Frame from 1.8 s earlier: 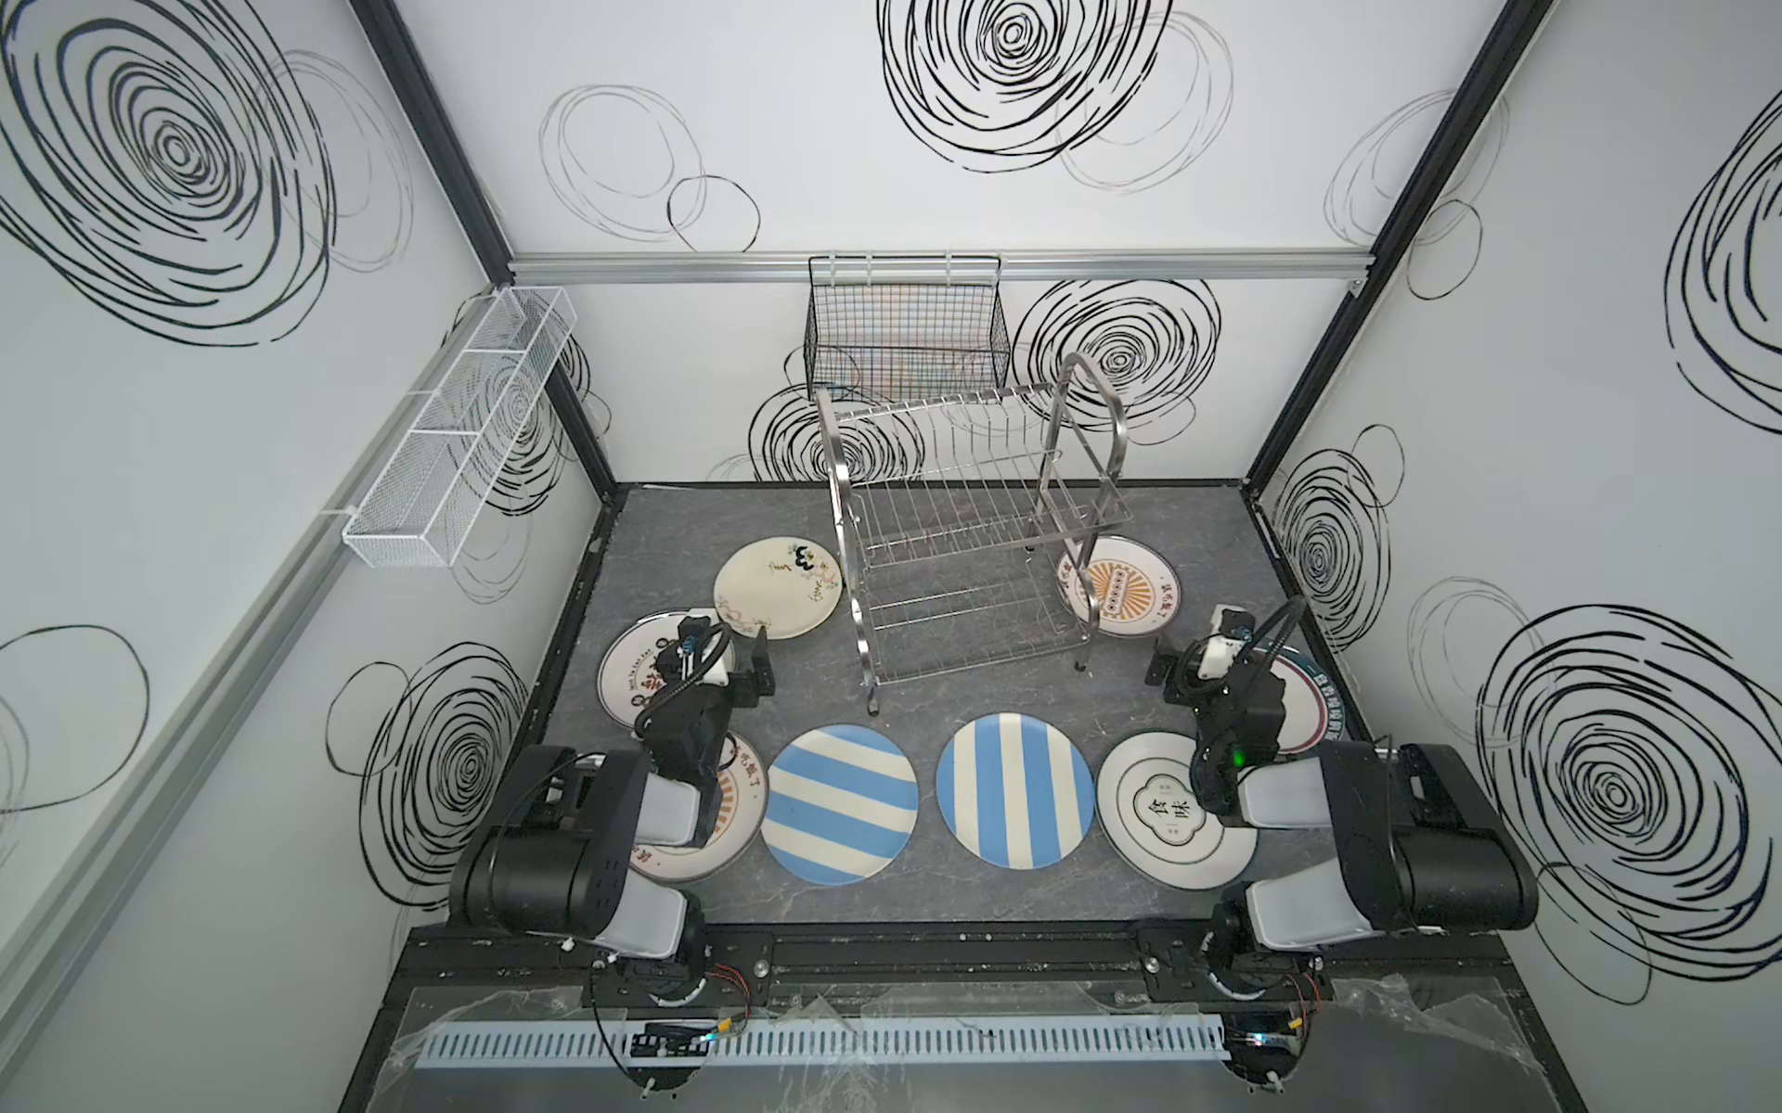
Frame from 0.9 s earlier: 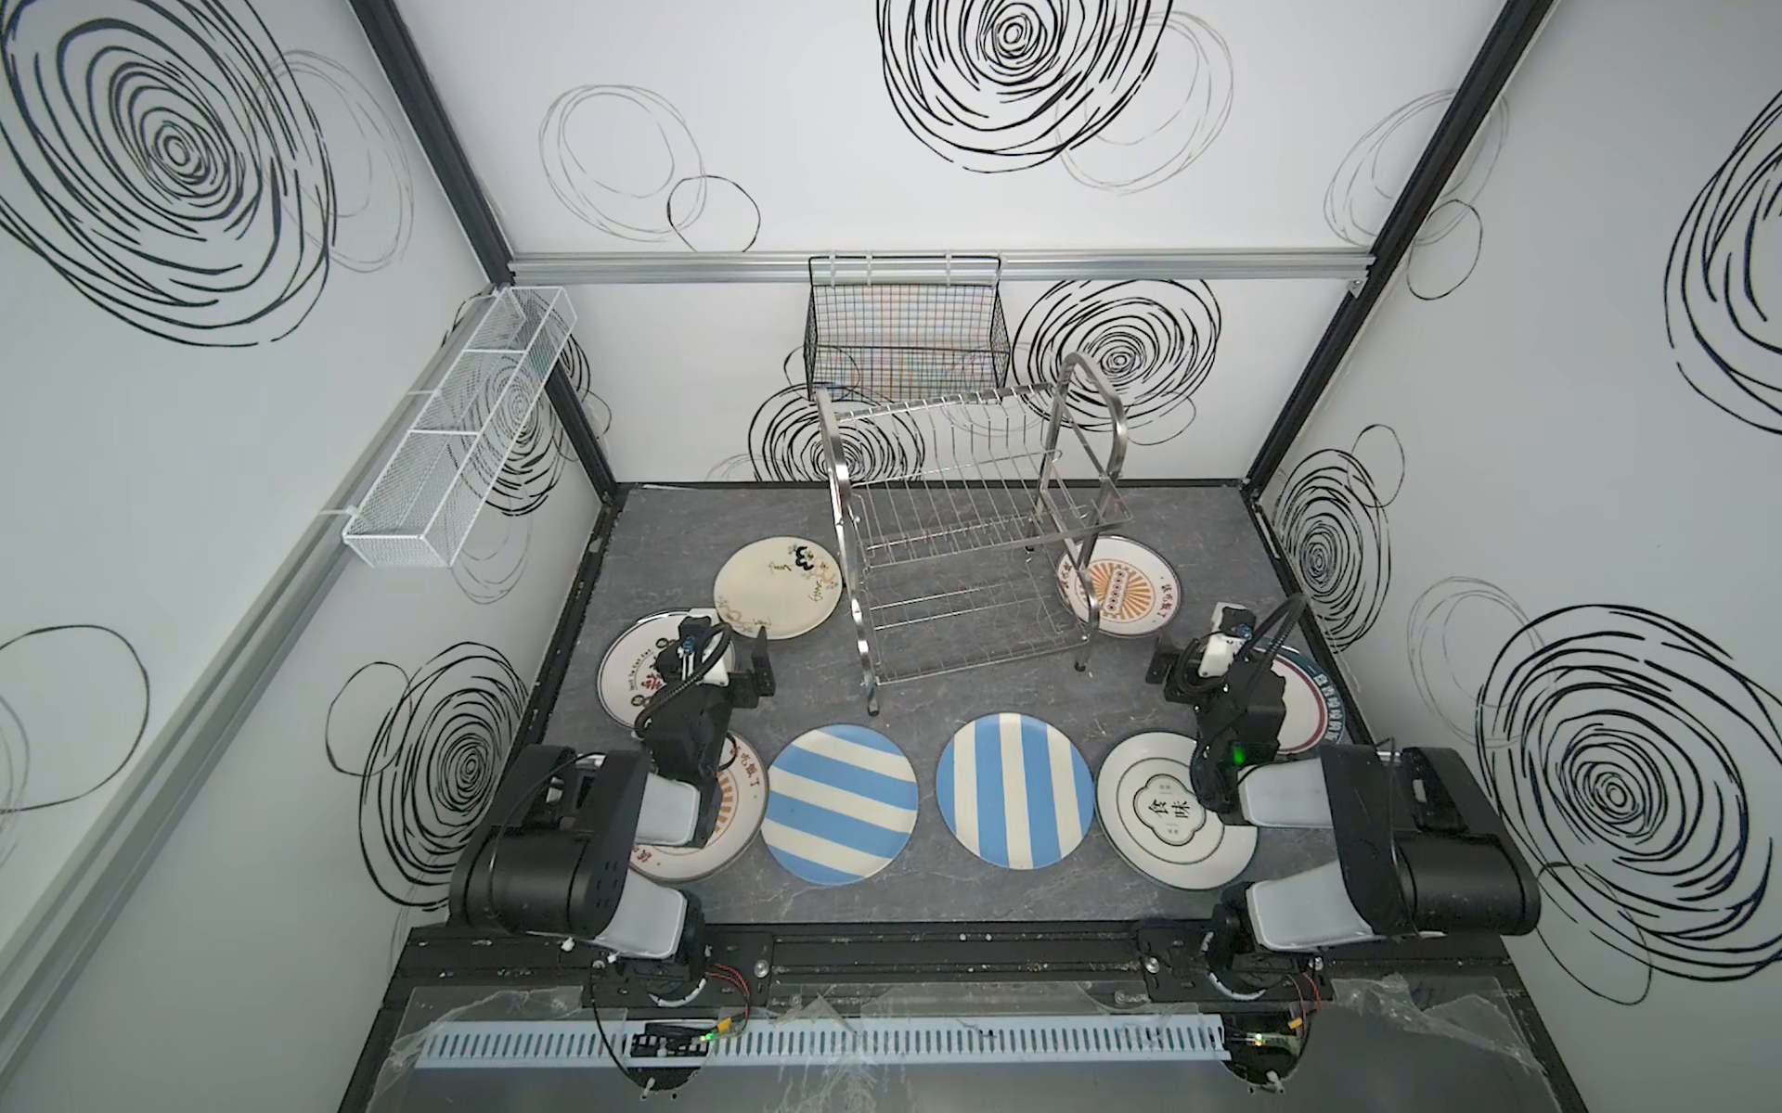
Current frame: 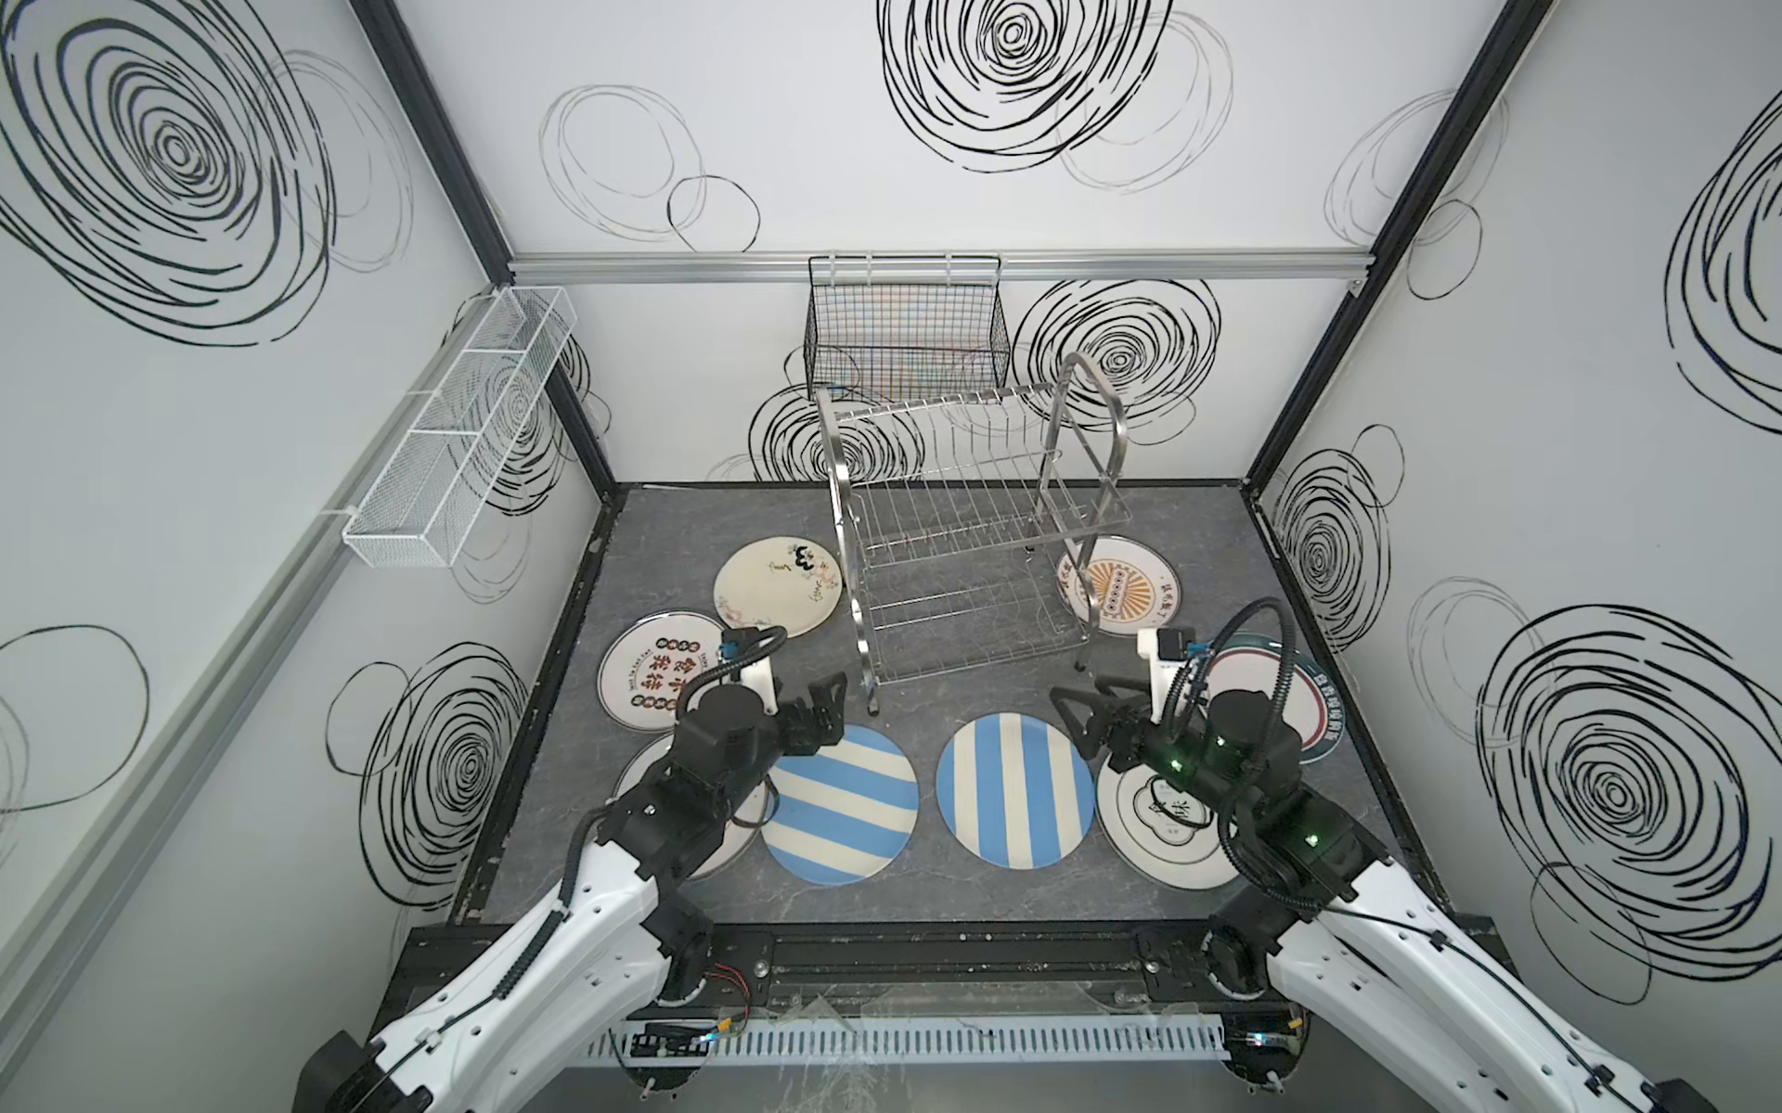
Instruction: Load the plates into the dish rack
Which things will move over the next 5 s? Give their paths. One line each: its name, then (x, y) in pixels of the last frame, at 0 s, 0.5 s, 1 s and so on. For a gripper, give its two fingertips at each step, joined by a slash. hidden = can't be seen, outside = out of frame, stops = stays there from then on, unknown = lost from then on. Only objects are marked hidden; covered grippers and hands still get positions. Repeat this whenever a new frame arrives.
robot's left gripper: (781, 677)/(841, 675) (782, 742)/(841, 733) (773, 743)/(831, 731) (764, 728)/(820, 714) (775, 734)/(829, 723) (779, 733)/(833, 724) (784, 733)/(837, 724) stops
robot's right gripper: (1050, 692)/(1094, 682) (972, 814)/(1010, 802) (921, 845)/(956, 842) (892, 845)/(930, 848) (872, 832)/(913, 838) (882, 835)/(927, 843) (881, 817)/(924, 830) (880, 812)/(914, 826) (891, 812)/(914, 824) (893, 806)/(911, 816) (906, 792)/(914, 796)

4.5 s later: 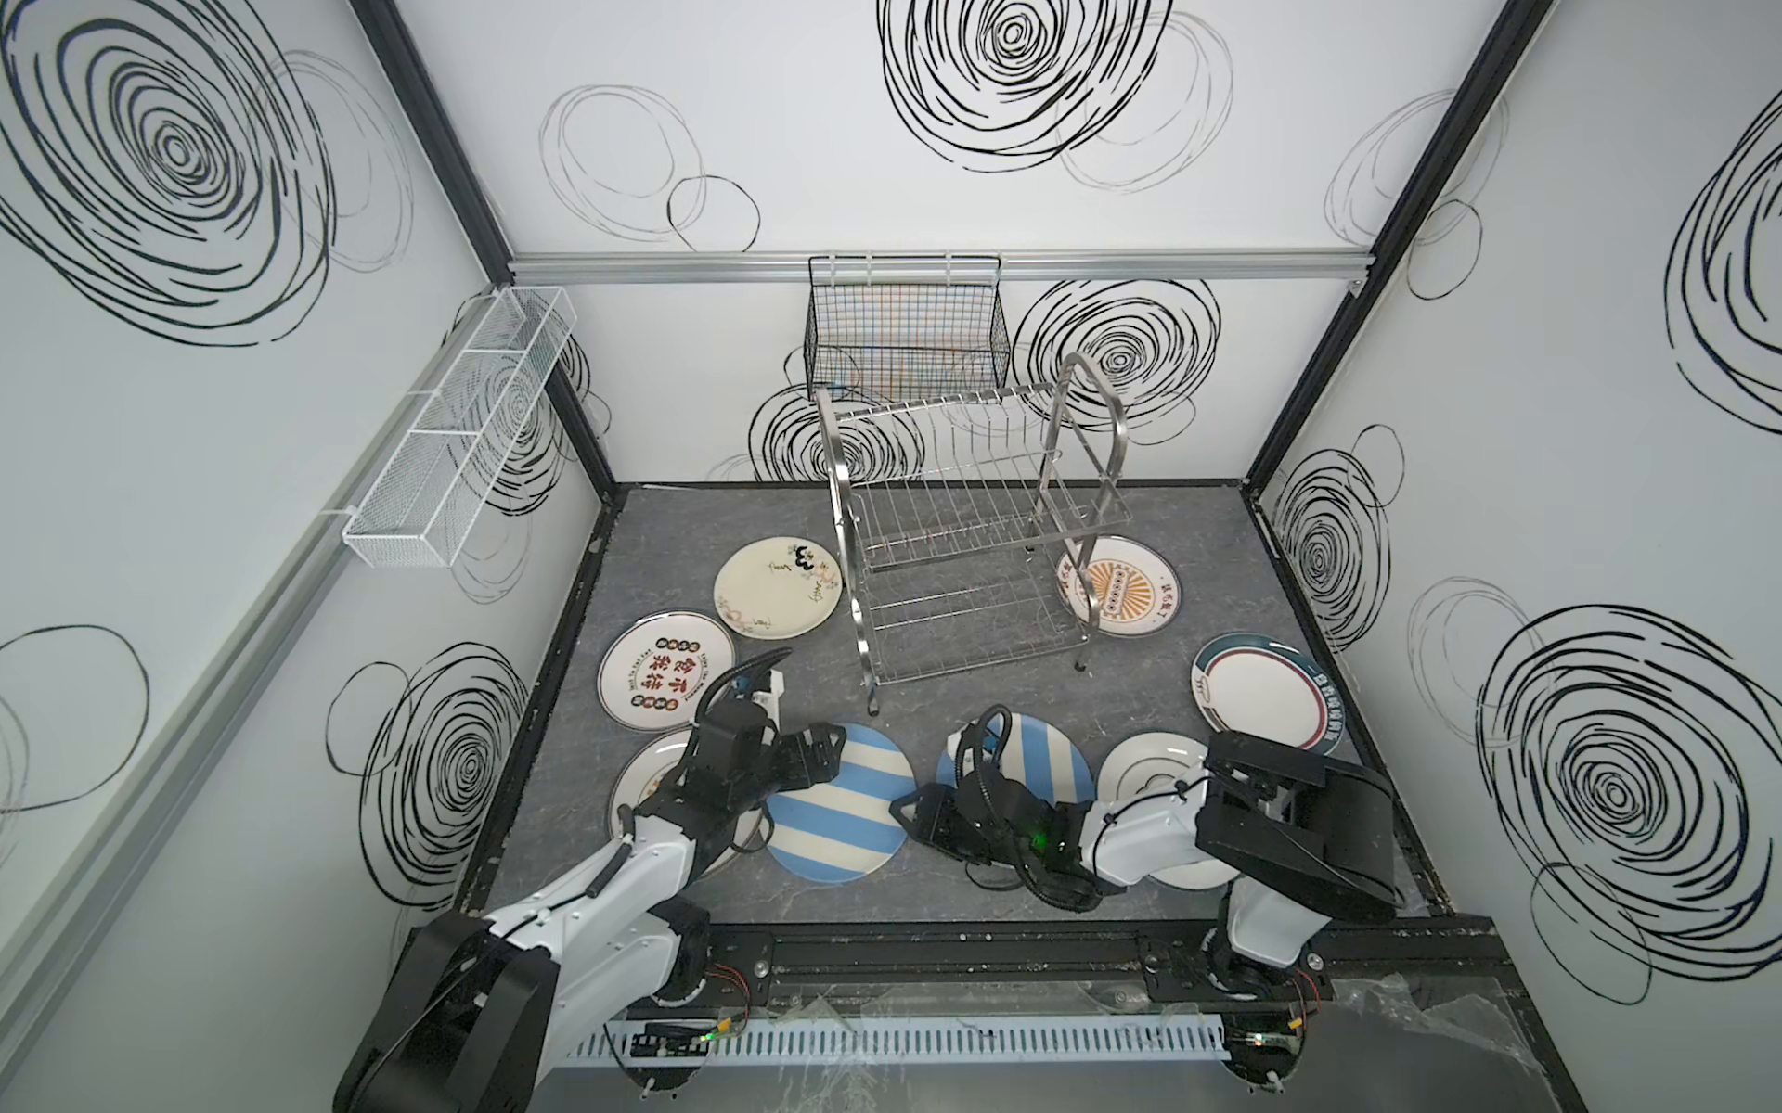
blue and white striped plate: (835, 801) (838, 793) (863, 787) (890, 781) (921, 780) (917, 785) (921, 785) (938, 768) (958, 746) (979, 702) (1012, 515)
robot's left gripper: (794, 738)/(846, 732) (794, 738)/(846, 733) (796, 738)/(847, 733) (800, 739)/(853, 736) (827, 755)/(881, 759) (846, 753)/(900, 761) (855, 754)/(908, 764) (851, 760)/(904, 768) (793, 719)/(847, 716) (760, 725)/(816, 719) (752, 727)/(809, 721)
robot's right gripper: (893, 806)/(911, 816) (906, 792)/(914, 796) (914, 791)/(915, 792) (975, 787)/(976, 788) (996, 790)/(997, 790) (988, 793)/(995, 797) (981, 791)/(989, 797) (986, 785)/(988, 786) (1016, 766)/(1018, 767) (1053, 699)/(1055, 698) (1096, 515)/(1100, 514)

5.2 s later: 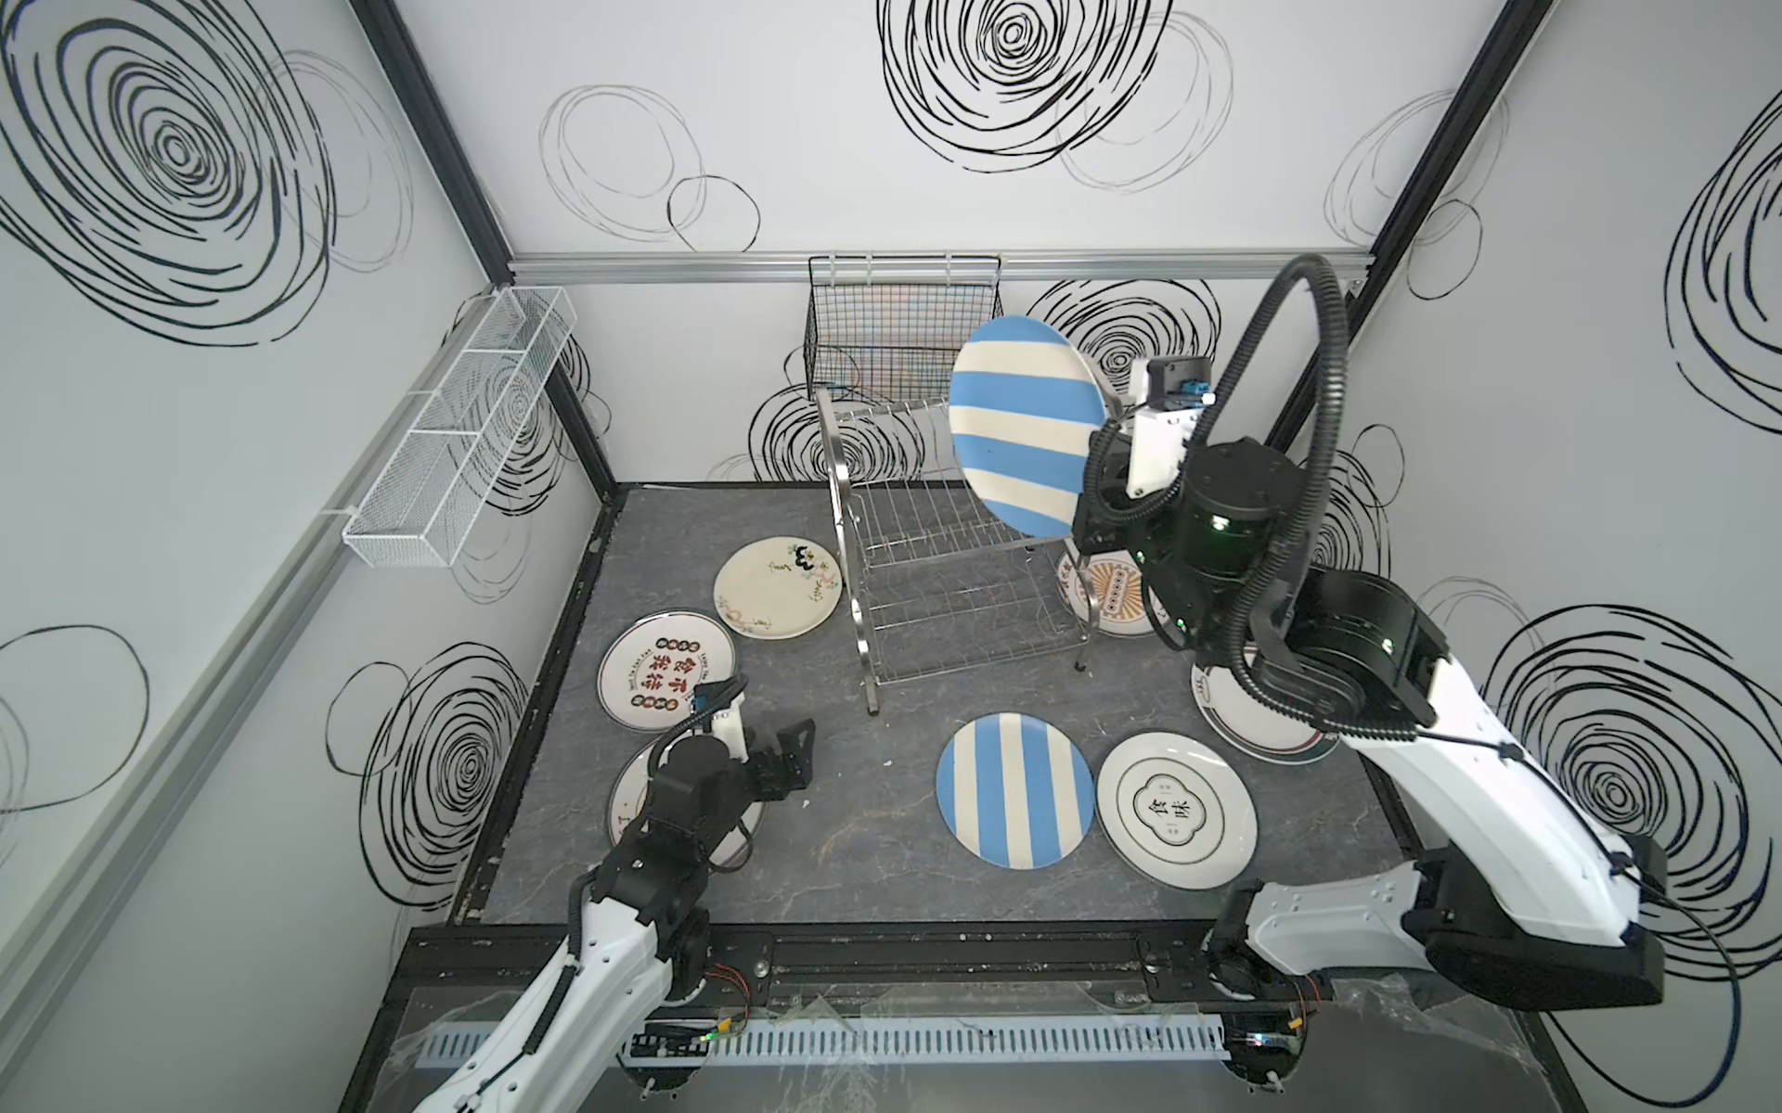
blue and white striped plate: (1028, 426) (1078, 362) (1069, 365) (1065, 378) (1062, 392) (1073, 423) stops
robot's right gripper: (1097, 438)/(1101, 437) (1126, 379)/(1130, 378) (1119, 379)/(1123, 379) (1095, 403)/(1099, 402) (1101, 405)/(1106, 404) (1093, 413)/(1116, 412) (1082, 409)/(1123, 406) (1072, 391)/(1135, 385) (1002, 539)/(1055, 502) (941, 777)/(976, 727) (952, 827)/(995, 791)

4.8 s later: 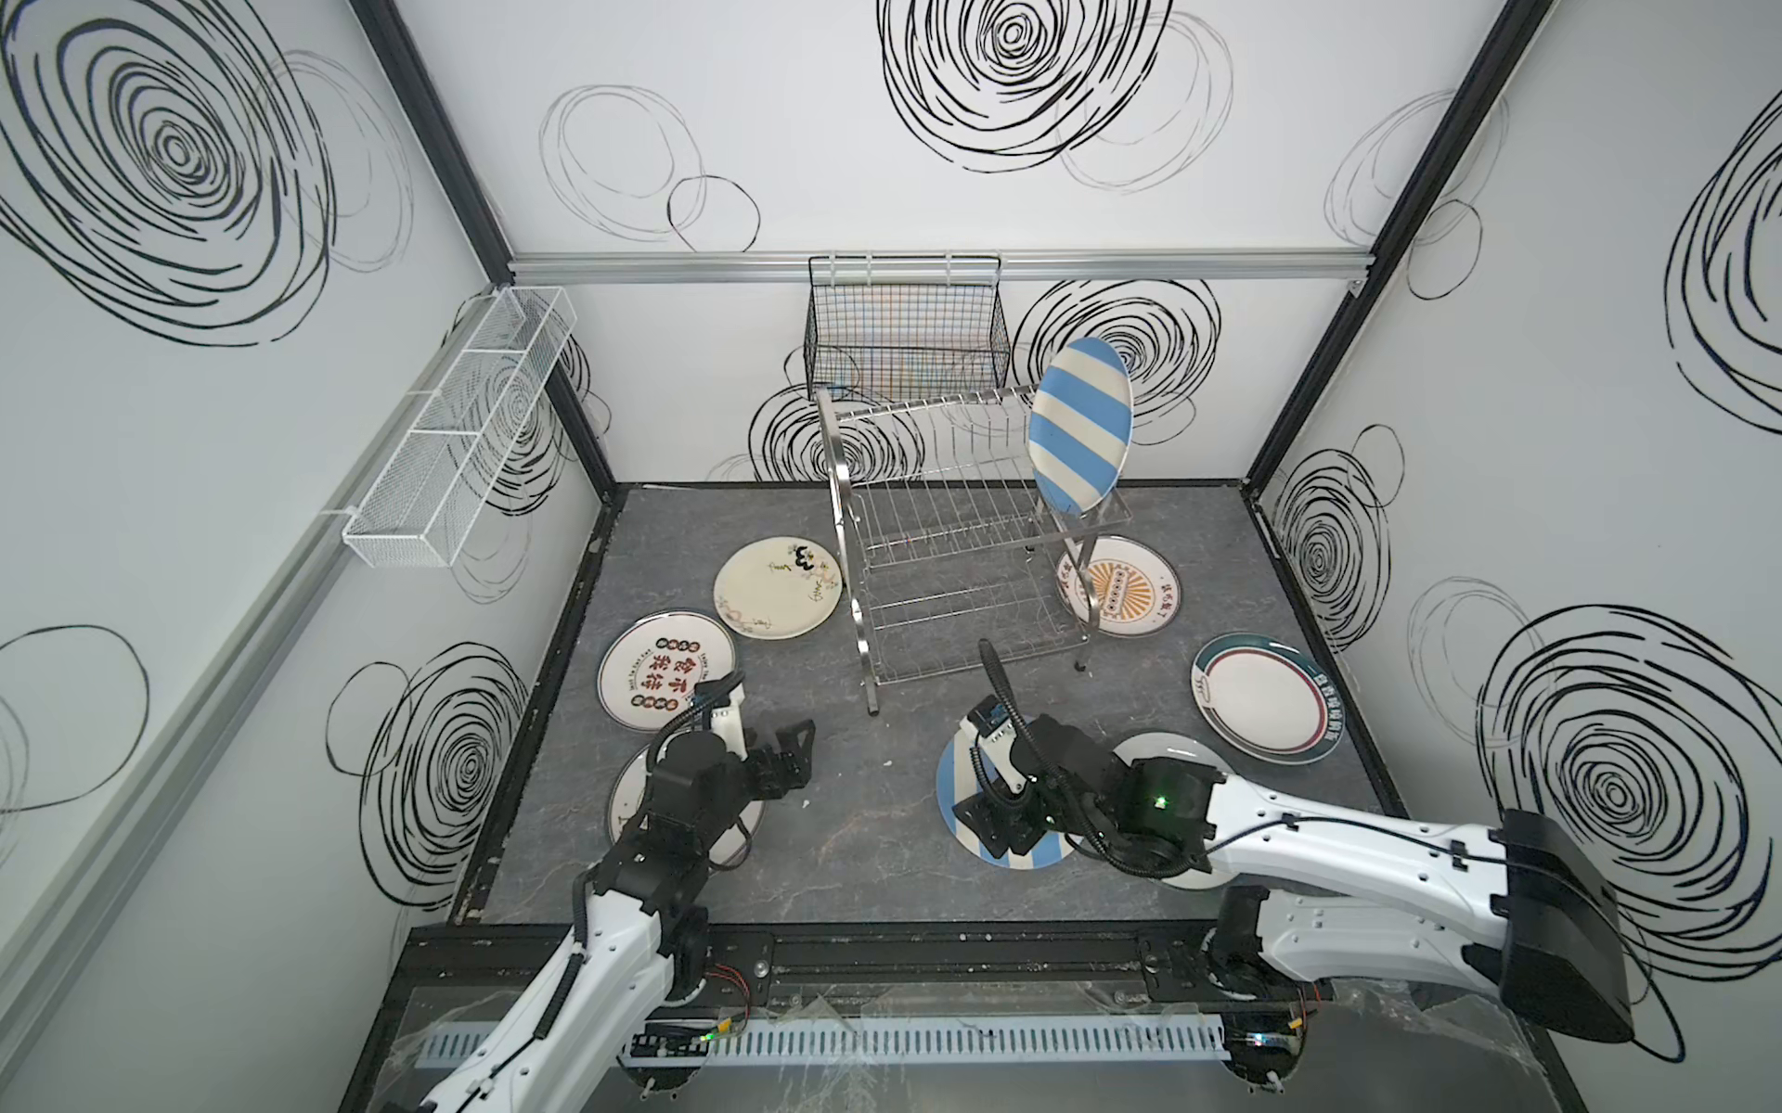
blue and white striped plate: (1013, 790) (1011, 790) (1009, 790) (1006, 791) (982, 799) stops
robot's left gripper: (759, 729)/(813, 725) (759, 729)/(813, 725) (759, 729)/(813, 725) (759, 729)/(813, 725) (759, 727)/(813, 723) (759, 727)/(814, 724) (802, 752)/(849, 750) (849, 808)/(896, 812) (856, 805)/(906, 813) (877, 794)/(928, 806) (899, 793)/(951, 809)
robot's right gripper: (955, 813)/(997, 775) (940, 845)/(983, 809) (924, 838)/(966, 804) (910, 839)/(952, 806) (875, 845)/(916, 811) (857, 836)/(895, 804) (996, 807)/(1045, 795) (1027, 825)/(1067, 822) (1023, 814)/(1061, 813) (1016, 809)/(1050, 808) (1015, 800)/(1042, 801)

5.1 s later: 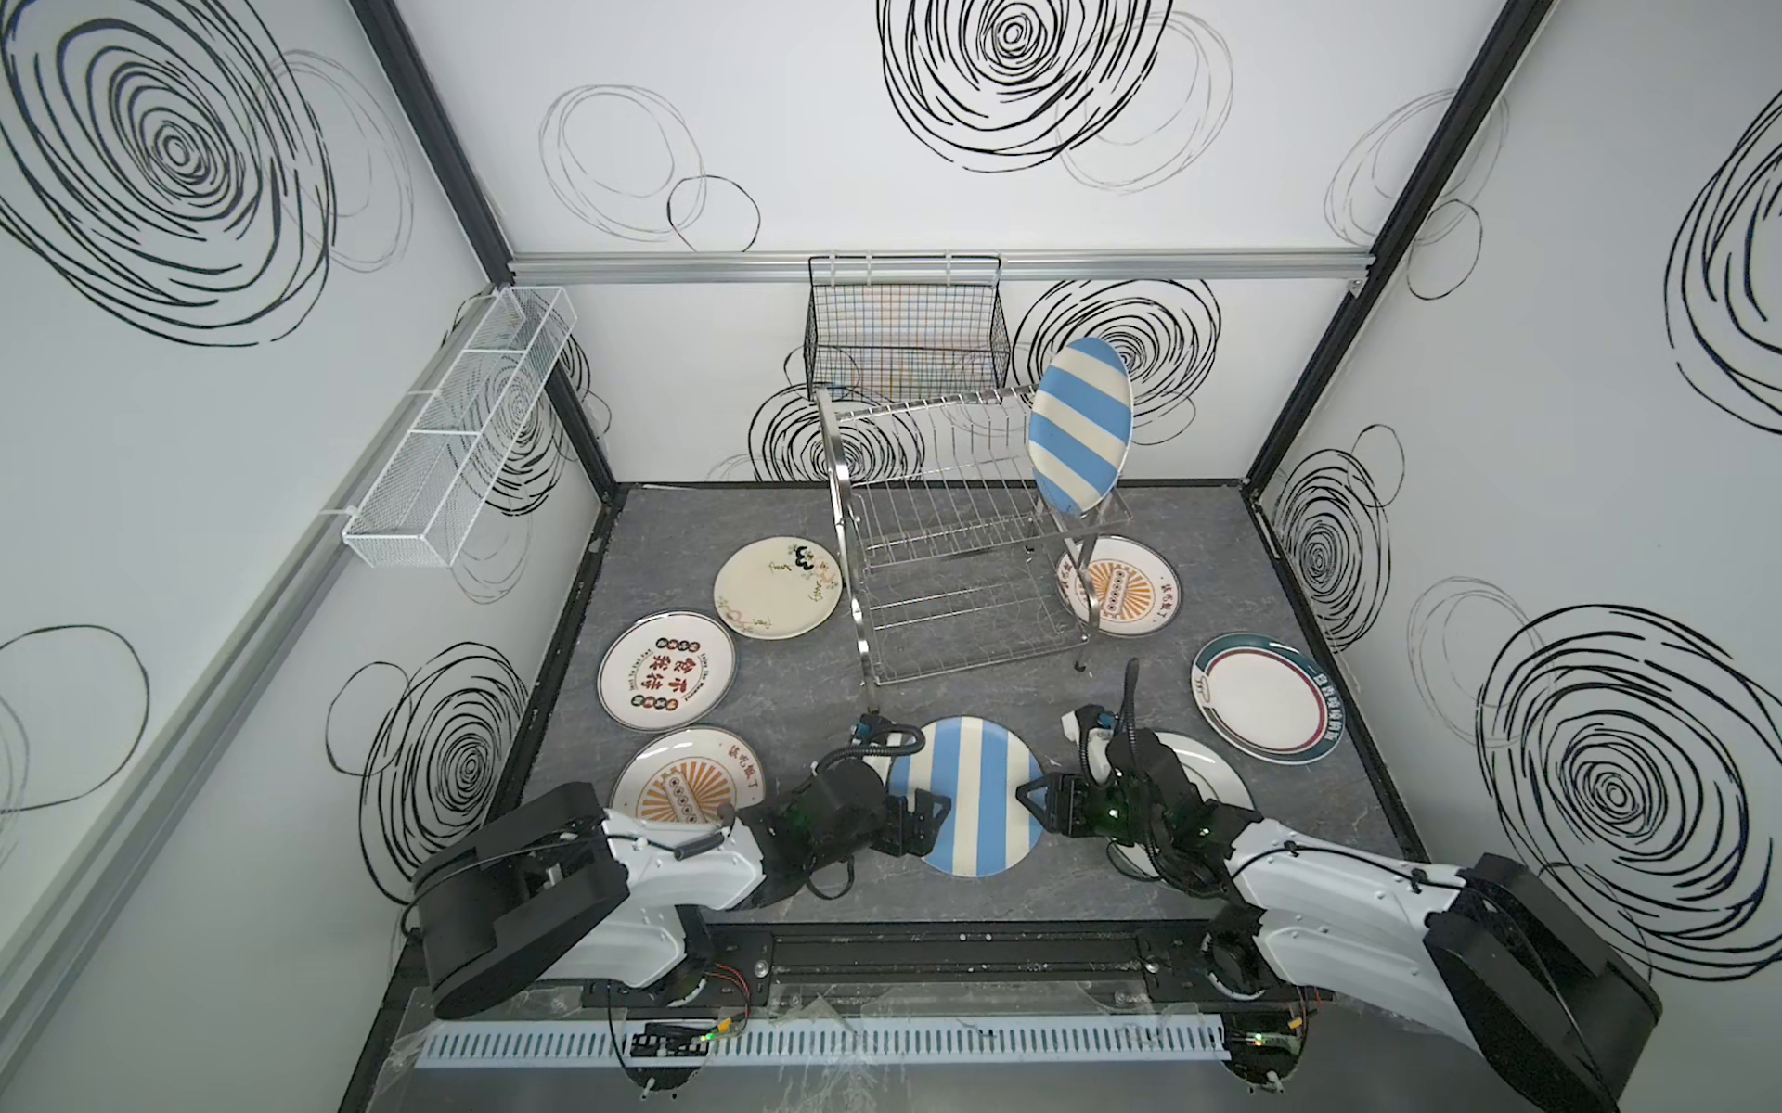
blue and white striped plate: (969, 796) (977, 799) (983, 799) (983, 790) (975, 762) (982, 661) (1000, 510) (1017, 414) (1034, 398) (1051, 382) (1057, 377)
robot's left gripper: (900, 790)/(952, 806) (907, 791)/(958, 807) (914, 794)/(963, 812) (912, 796)/(962, 814) (838, 737)/(893, 745) (753, 728)/(811, 723) (766, 738)/(822, 736) stops
robot's right gripper: (1016, 800)/(1042, 801) (1038, 800)/(1049, 803) (1032, 796)/(1040, 799) (1034, 781)/(1036, 781) (1028, 739)/(1030, 738) (1036, 668)/(1038, 665) (1072, 489)/(1076, 487) (1068, 417)/(1073, 416) (1091, 393)/(1096, 392) stops

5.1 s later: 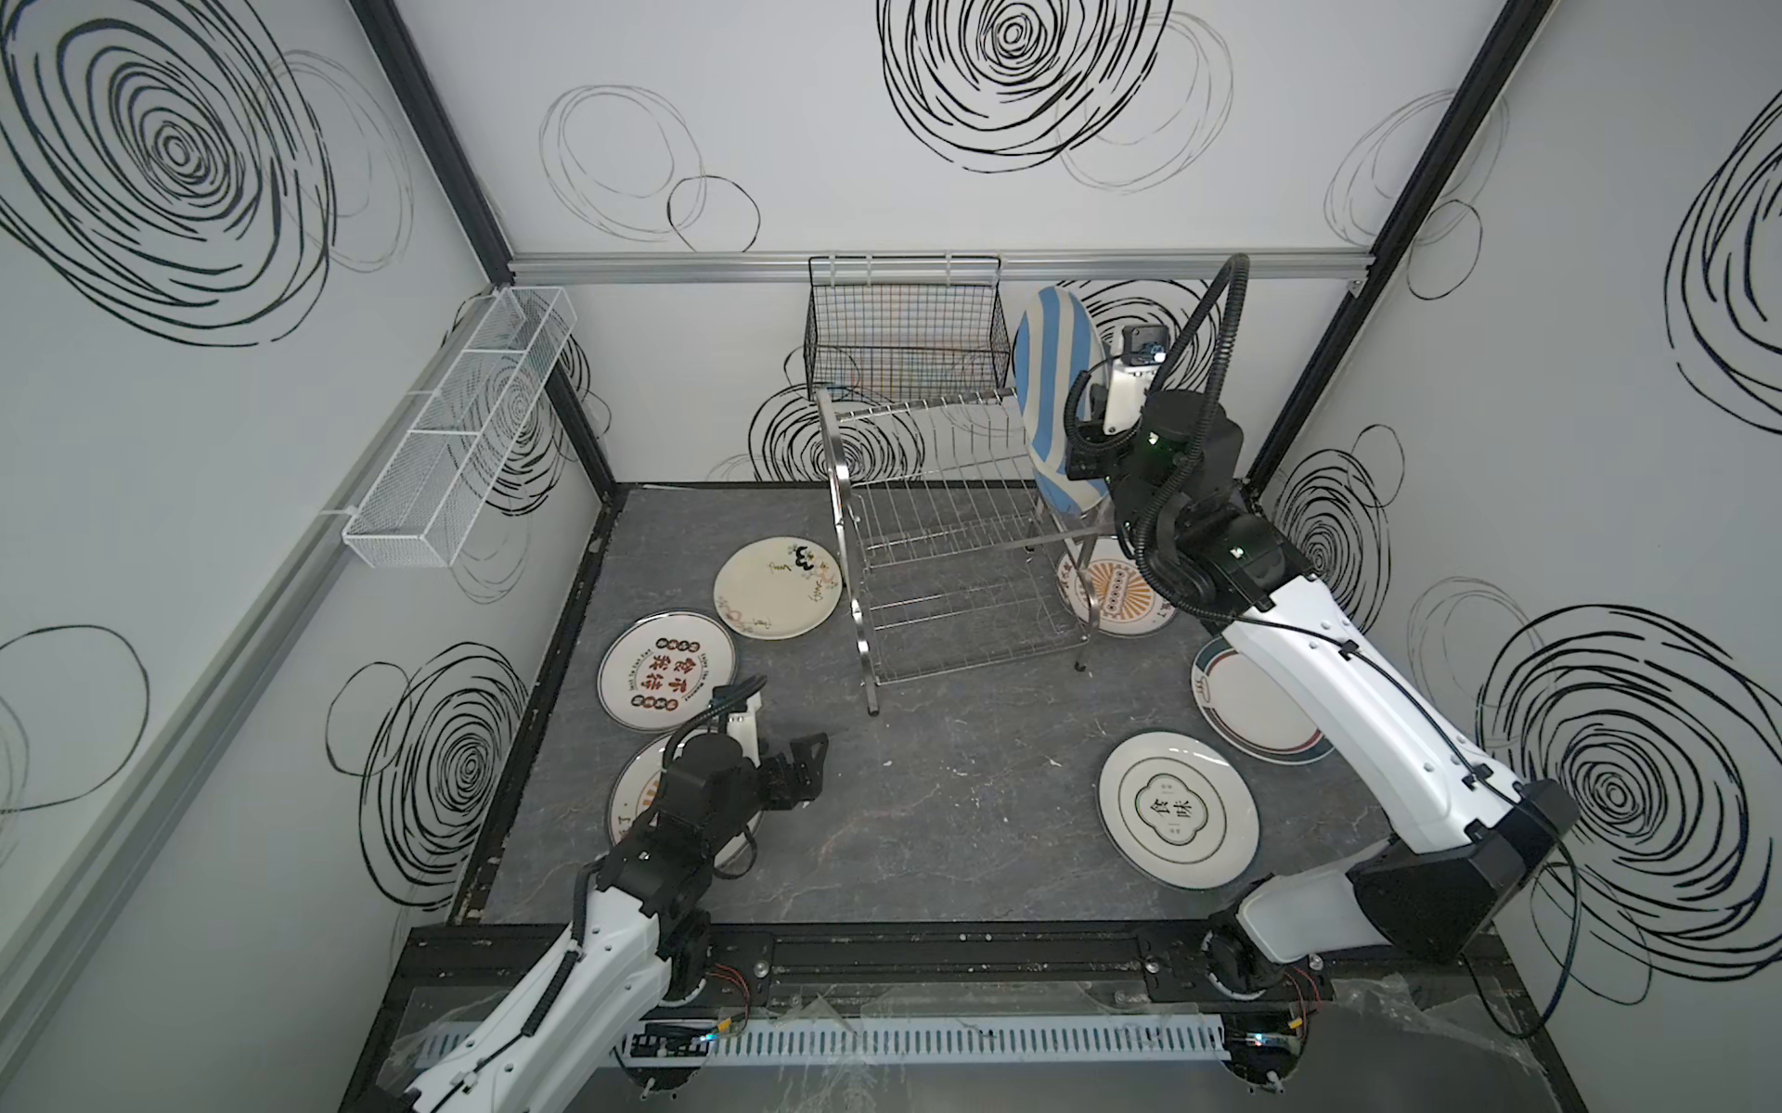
blue and white striped plate: (1055, 378) (1050, 392) (1052, 417) (1057, 421) stops
white plate with orange sunburst: (688, 801) (688, 801) (688, 801) (688, 801) (688, 801) (688, 801) (688, 801) (688, 801) (688, 801) (704, 800) (741, 795)
robot's left gripper: (771, 739)/(826, 738) (771, 739)/(826, 738) (771, 739)/(826, 738) (771, 739)/(826, 738) (768, 738)/(824, 737) (755, 743)/(815, 730) (750, 765)/(812, 745) (754, 794)/(815, 770) (752, 805)/(813, 781) (766, 798)/(825, 776) (805, 794)/(861, 780)
robot's right gripper: (1098, 388)/(1103, 388) (1089, 401)/(1094, 401) (1079, 419)/(1090, 418) (1068, 414)/(1101, 411) (1066, 413)/(1128, 404) (1013, 636)/(1053, 595) (971, 790)/(1002, 742) (983, 829)/(1014, 791) (993, 839)/(1023, 809) (994, 830)/(1026, 804) (1013, 804)/(1049, 788)

